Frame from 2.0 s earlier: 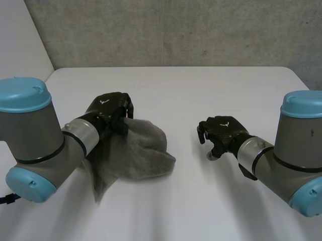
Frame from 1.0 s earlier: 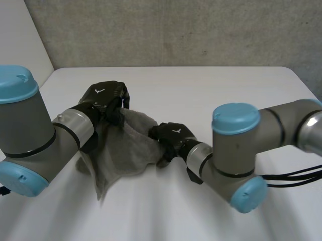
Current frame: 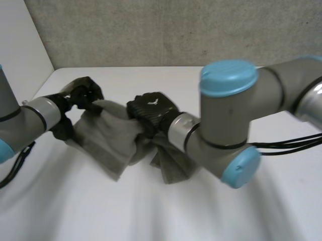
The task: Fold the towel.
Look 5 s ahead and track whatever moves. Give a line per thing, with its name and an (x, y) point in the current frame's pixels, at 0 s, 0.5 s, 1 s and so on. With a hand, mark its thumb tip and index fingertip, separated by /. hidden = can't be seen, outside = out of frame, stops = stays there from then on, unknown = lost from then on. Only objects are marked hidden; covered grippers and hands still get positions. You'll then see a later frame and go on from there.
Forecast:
gray towel: (133, 141) (137, 144) (139, 146) (145, 145) (151, 141) (143, 101) (149, 92) (171, 140) (176, 150) (178, 153) (184, 149)
left robot hand: (100, 110)/(102, 100) (107, 129)/(113, 103) (117, 149)/(119, 119) (116, 149)/(115, 130) (105, 131)/(107, 119) (91, 77)/(94, 66) (92, 85)/(98, 73) (114, 168)/(124, 153) (119, 175)/(130, 159) (120, 175)/(130, 160) (115, 172)/(127, 156)
right robot hand: (146, 136)/(131, 119) (185, 124)/(170, 92) (193, 135)/(177, 105) (187, 141)/(176, 123) (200, 128)/(191, 116) (211, 92)/(201, 79) (226, 103)/(214, 90) (237, 150)/(218, 134) (219, 158)/(196, 132) (225, 160)/(205, 138) (237, 137)/(222, 124)

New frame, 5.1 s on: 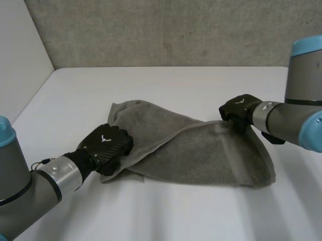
gray towel: (185, 148) (190, 146) (201, 137) (202, 140) (202, 140) (204, 139) (206, 136) (190, 138) (172, 129) (153, 120) (169, 100)
left robot hand: (114, 171)/(126, 155) (110, 179)/(124, 153) (110, 176)/(119, 147) (144, 195)/(154, 174) (143, 180)/(151, 163) (139, 162)/(147, 149) (120, 140)/(125, 129) (81, 125)/(86, 117) (81, 122)/(87, 112) (81, 118)/(88, 107) (49, 61)/(61, 43)
right robot hand: (240, 132)/(225, 120) (256, 131)/(242, 115) (284, 114)/(275, 97) (283, 120)/(274, 104) (282, 122)/(273, 105) (282, 120)/(273, 104) (286, 112)/(275, 97) (277, 122)/(259, 109) (258, 124)/(241, 110) (240, 126)/(223, 111) (293, 66)/(275, 44)

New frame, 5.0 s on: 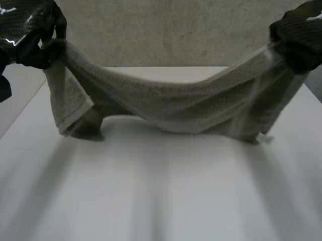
gray towel: (169, 100) (174, 147) (153, 13) (158, 100) (163, 117) (168, 118) (173, 119) (174, 117) (170, 122) (169, 134) (171, 135)
left robot hand: (49, 61)/(61, 43) (84, 116)/(93, 109) outside (89, 136)/(94, 126) (88, 138)/(95, 127) (89, 135)/(96, 123) (87, 141)/(94, 129) (73, 138)/(80, 126) (48, 122)/(56, 111) (43, 120)/(55, 105) (57, 125)/(68, 102)
right robot hand: (293, 66)/(275, 44) (265, 109)/(247, 99) outside (242, 137)/(226, 126) (256, 140)/(239, 127) (270, 140)/(253, 125) (283, 135)/(269, 119) (292, 128)/(279, 111) (300, 123)/(286, 107) (304, 127)/(289, 109) (291, 129)/(275, 105)

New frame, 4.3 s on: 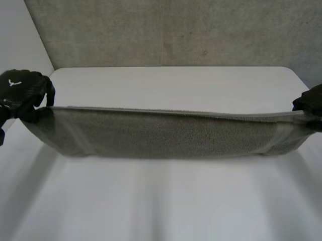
gray towel: (169, 133) (170, 134) (172, 135) (174, 137) (186, 137) (201, 139) (174, 144) (167, 144) (168, 144) (153, 146) (153, 149)
left robot hand: (37, 118)/(50, 106) (51, 123)/(63, 103) (65, 127)/(76, 100) (79, 132)/(89, 97) (80, 135)/(90, 100) (79, 133)/(88, 97) (79, 132)/(88, 97) (92, 137)/(104, 100) (95, 135)/(107, 97) (91, 118)/(101, 76) (102, 118)/(110, 76)
right robot hand: (309, 126)/(295, 111) (296, 128)/(281, 107) (283, 130)/(266, 103) (271, 132)/(251, 99) (286, 142)/(272, 123) (279, 110)/(266, 95) (164, 143)/(147, 121) (201, 164)/(180, 130) (218, 144)/(201, 121) (139, 159)/(122, 137) (153, 149)/(130, 119)

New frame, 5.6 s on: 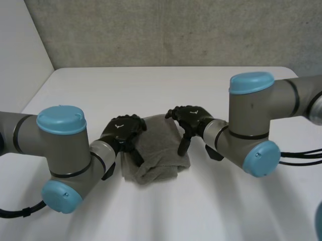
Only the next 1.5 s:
left robot hand: (141, 164)/(145, 130) (123, 159)/(124, 124) (93, 115)/(94, 74) (82, 93)/(81, 49)
right robot hand: (181, 154)/(167, 117) (178, 155)/(166, 117) (220, 100)/(214, 51) (255, 86)/(253, 35)

